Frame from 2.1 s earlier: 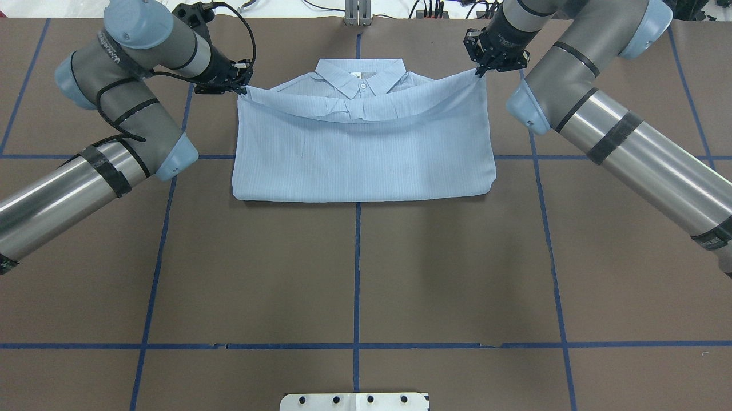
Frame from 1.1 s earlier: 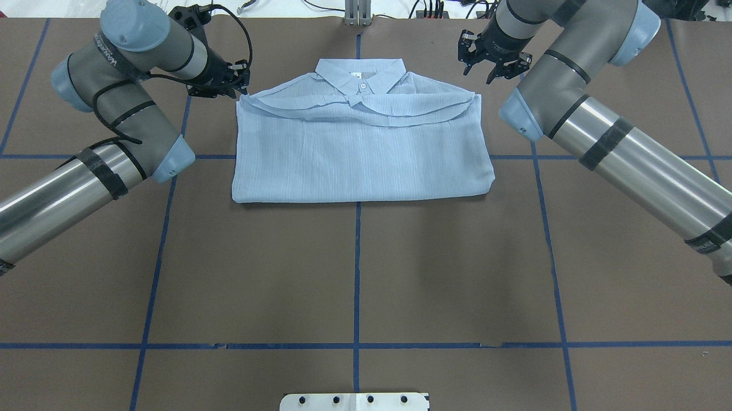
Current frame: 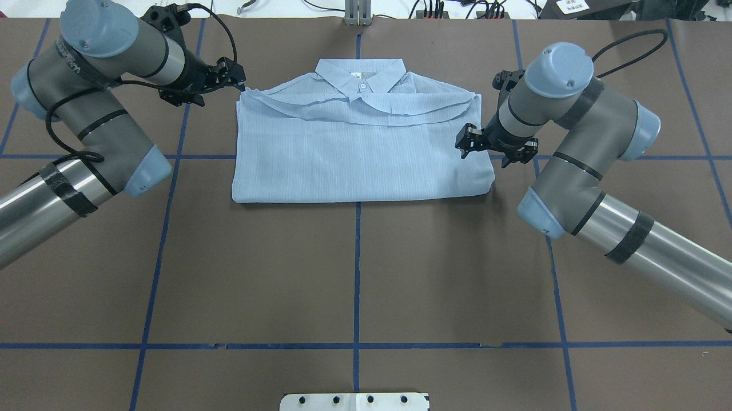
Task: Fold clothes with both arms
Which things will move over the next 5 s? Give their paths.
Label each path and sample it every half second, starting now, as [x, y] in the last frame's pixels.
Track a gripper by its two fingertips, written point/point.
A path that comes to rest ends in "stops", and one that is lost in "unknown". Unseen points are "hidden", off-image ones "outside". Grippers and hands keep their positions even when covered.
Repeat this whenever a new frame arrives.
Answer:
light blue shirt: [363, 140] [363, 140] [367, 145] [374, 152] [421, 201] [451, 256] [460, 279] stops
robot's left gripper: [205, 101]/[242, 88] [205, 101]/[242, 88] [205, 101]/[242, 88] [204, 99]/[241, 86] [201, 101]/[239, 87] [204, 109]/[243, 96] [227, 137]/[265, 124] [281, 216]/[320, 199] [302, 264]/[338, 247] [304, 261]/[333, 248] [306, 261]/[332, 249]
robot's right gripper: [464, 155]/[501, 163] [467, 172]/[498, 179] [485, 183]/[488, 183] [502, 205]/[503, 205] [542, 283]/[543, 283] [556, 398]/[557, 398] [527, 407]/[546, 401] [492, 329]/[538, 320] [492, 307]/[538, 300] stops

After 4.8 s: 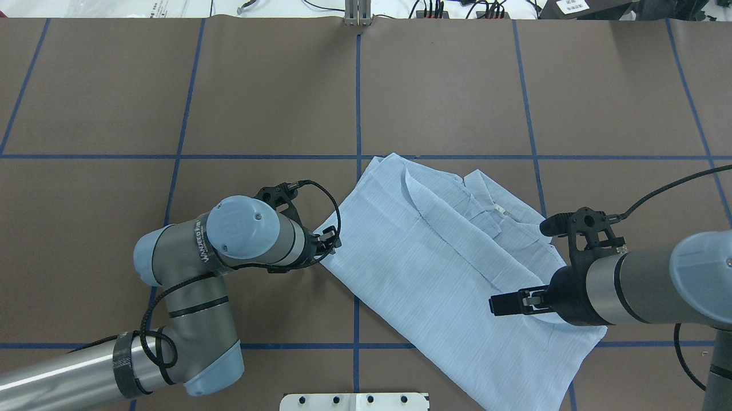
light blue shirt: [460, 279] [460, 279] [450, 272] [434, 259] [393, 217] [389, 212] [385, 207] stops
robot's left gripper: [305, 261]/[332, 249] [310, 260]/[331, 250] [323, 244]/[323, 243] [306, 176]/[307, 176] [308, 103]/[308, 103] [300, 80]/[308, 76] [278, 83]/[310, 68] [242, 106]/[280, 89] [235, 115]/[276, 98] stops
robot's right gripper: [492, 305]/[538, 299] [493, 303]/[540, 297] [496, 298]/[542, 292] [498, 283]/[545, 279] [485, 262]/[531, 260] [468, 251]/[514, 250] [437, 237]/[482, 235] [403, 243]/[448, 234] [390, 264]/[431, 249] [393, 275]/[433, 257] [402, 276]/[441, 258]

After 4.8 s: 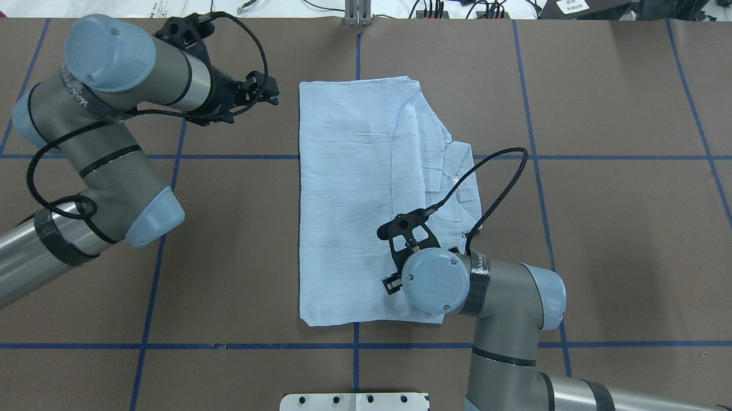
robot's left gripper: [234, 117]/[274, 100] [235, 117]/[276, 101] [241, 118]/[282, 102] [243, 120]/[284, 104] [259, 176]/[299, 160] [280, 278]/[321, 260] [292, 323]/[329, 308] [295, 320]/[327, 307] [307, 313]/[318, 309] [318, 304]/[318, 304] [318, 296]/[319, 296]
robot's right gripper: [399, 276]/[438, 258] [411, 271]/[450, 253] [477, 259]/[517, 240] [503, 255]/[546, 235] [472, 257]/[516, 243] [455, 269]/[501, 264] [453, 273]/[499, 269] [453, 274]/[499, 269] [453, 274]/[499, 270] [446, 285]/[492, 285] [416, 298]/[459, 314]

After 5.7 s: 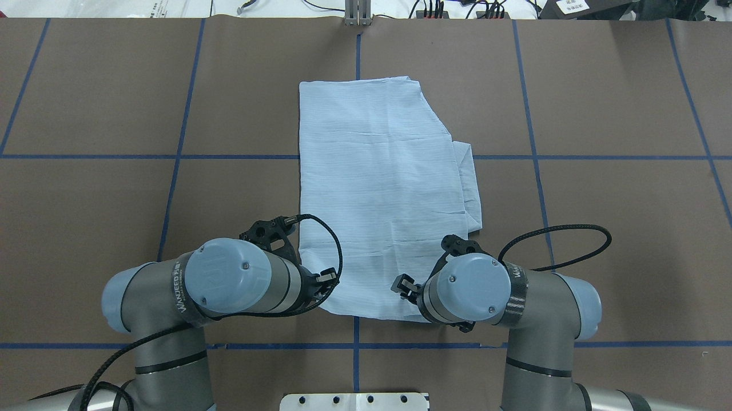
light blue shirt: [381, 203] [381, 203] [381, 203] [381, 207] [378, 235] [370, 274] [372, 254] [373, 234] [370, 225] [370, 219] [369, 218]
robot's left gripper: [318, 293]/[319, 293] [319, 293]/[319, 293] [318, 292]/[319, 292] [319, 292]/[319, 292] [307, 326]/[307, 326] [285, 372]/[286, 371] [287, 294]/[288, 294] [295, 210]/[295, 210] [294, 166]/[294, 166] [300, 152]/[301, 152] [300, 146]/[301, 146]
robot's right gripper: [406, 295]/[445, 318] [413, 300]/[443, 317] [423, 308]/[425, 309] [420, 309]/[420, 309] [415, 330]/[415, 330] [418, 359]/[419, 359] [407, 292]/[408, 292] [407, 217]/[407, 218] [402, 178]/[402, 178] [393, 154]/[393, 155] [391, 151]/[395, 153]

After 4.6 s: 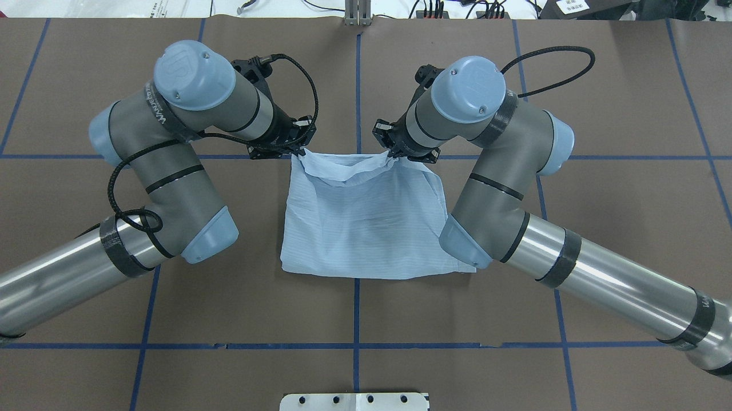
robot's left gripper: [301, 152]/[301, 151] [299, 144]/[300, 144] [263, 135]/[298, 120] [236, 138]/[277, 124] [222, 137]/[264, 124] [218, 138]/[259, 125] [179, 128]/[223, 120] [44, 112]/[93, 118] outside outside outside
robot's right gripper: [392, 154]/[392, 154] [391, 150]/[397, 153] [384, 138]/[419, 154] [358, 184]/[398, 195] [348, 182]/[388, 183] [354, 143]/[393, 142] [410, 94]/[449, 93] [565, 90]/[605, 82] [711, 121]/outside outside outside

